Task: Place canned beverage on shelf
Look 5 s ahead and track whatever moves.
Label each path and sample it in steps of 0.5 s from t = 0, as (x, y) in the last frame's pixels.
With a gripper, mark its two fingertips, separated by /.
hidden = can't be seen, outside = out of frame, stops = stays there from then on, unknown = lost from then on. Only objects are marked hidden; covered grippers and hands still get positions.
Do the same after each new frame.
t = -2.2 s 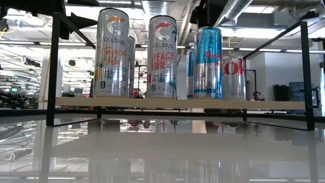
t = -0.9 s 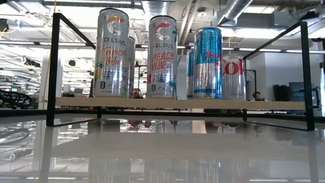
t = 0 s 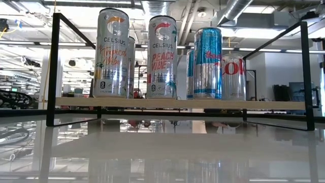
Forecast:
silver Diet Coke can: hidden hidden hidden hidden hidden hidden hidden (84, 45) (45, 48) (64, 50) (61, 32)
robot's left gripper: outside outside outside outside outside outside outside (106, 3)/outside outside (91, 9)/outside outside

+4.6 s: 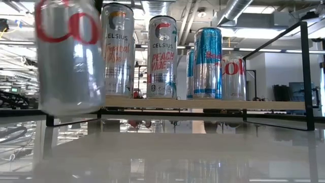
silver Diet Coke can: (70, 50) (58, 28) (33, 46) (22, 63) (21, 70) stops
robot's left gripper: (96, 8)/outside outside outside outside outside (50, 3)/outside outside outside outside stops
robot's right gripper: outside outside outside outside outside outside outside outside (101, 23)/(101, 23) (117, 21)/(117, 21) (125, 17)/(125, 16)

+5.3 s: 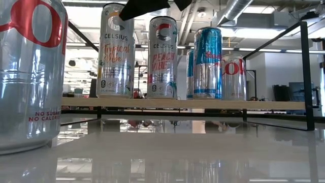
robot's right gripper: (124, 19)/(125, 19) (122, 22)/(122, 22) (122, 26)/(122, 26) outside outside outside outside outside outside outside outside/(36, 13)

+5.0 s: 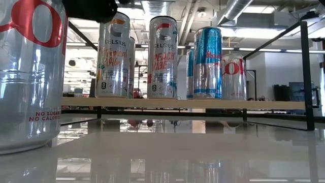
silver Diet Coke can: (21, 70) (26, 54) (54, 34) (174, 7) (264, 8) (258, 39) (252, 63) (250, 68) stops
robot's right gripper: outside/(36, 13) outside/(33, 13) outside outside outside (252, 2)/(241, 18) (247, 37)/(241, 47) (246, 38)/(240, 48) (250, 39)/(242, 51) (244, 10)/(234, 26) outside/(237, 7)

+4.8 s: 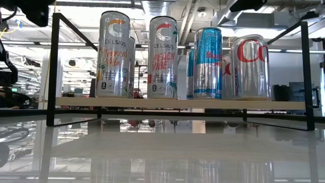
robot's left gripper: outside (67, 1)/outside (73, 6)/outside (77, 25)/(72, 16) (75, 26)/(65, 15) (70, 24)/(56, 11) (73, 37)/(59, 24) (76, 43)/(64, 32) stops
robot's right gripper: outside/(230, 11) outside/(249, 8) (261, 25)/(260, 26) (269, 24)/(269, 25) (263, 45)/(263, 46) (264, 53)/(264, 53) (264, 53)/(263, 54) (262, 49)/(261, 51) (262, 45)/(260, 46) stops

